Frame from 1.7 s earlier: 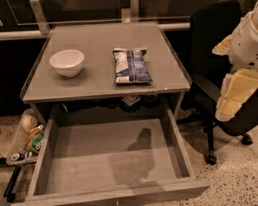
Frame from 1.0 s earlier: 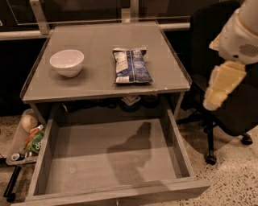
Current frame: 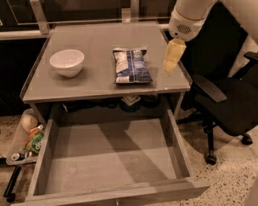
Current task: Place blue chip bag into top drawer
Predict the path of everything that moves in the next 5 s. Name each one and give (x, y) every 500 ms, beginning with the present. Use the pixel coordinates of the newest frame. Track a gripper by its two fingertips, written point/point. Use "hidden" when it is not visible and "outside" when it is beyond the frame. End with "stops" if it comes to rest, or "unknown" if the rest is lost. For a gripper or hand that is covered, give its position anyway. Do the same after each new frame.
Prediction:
robot gripper with yellow fingers: (167, 74)/(172, 37) (158, 72)/(163, 37) (150, 70)/(154, 37) (142, 69)/(146, 38) (137, 73)/(141, 43) (133, 78)/(136, 47) (130, 81)/(134, 50) (129, 83)/(133, 53) (130, 83)/(134, 56) (130, 81)/(133, 61) (131, 79)/(133, 68)

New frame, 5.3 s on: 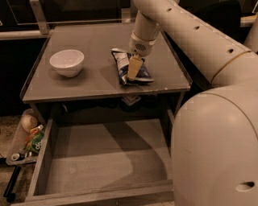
blue chip bag: (132, 68) (135, 62) (137, 58) (142, 64) (144, 73) (145, 85) (139, 107) (130, 128) (127, 134) (119, 146) (112, 150)
robot gripper with yellow fingers: (131, 79)/(133, 70) (135, 73)/(137, 64) (138, 69)/(140, 60) (142, 76)/(145, 66) (144, 86)/(146, 76) (144, 99)/(146, 87) (137, 121)/(140, 109) (129, 143)/(131, 131) (126, 149)/(129, 138) (116, 160)/(119, 150) (109, 163)/(112, 154)

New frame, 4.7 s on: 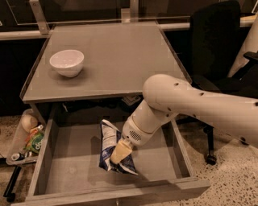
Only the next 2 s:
blue chip bag: (116, 148) (110, 151) (108, 152) stops
robot gripper with yellow fingers: (113, 162)/(116, 152) (107, 164)/(110, 155) (105, 164)/(108, 155) (105, 165)/(109, 153) (104, 167)/(110, 147)

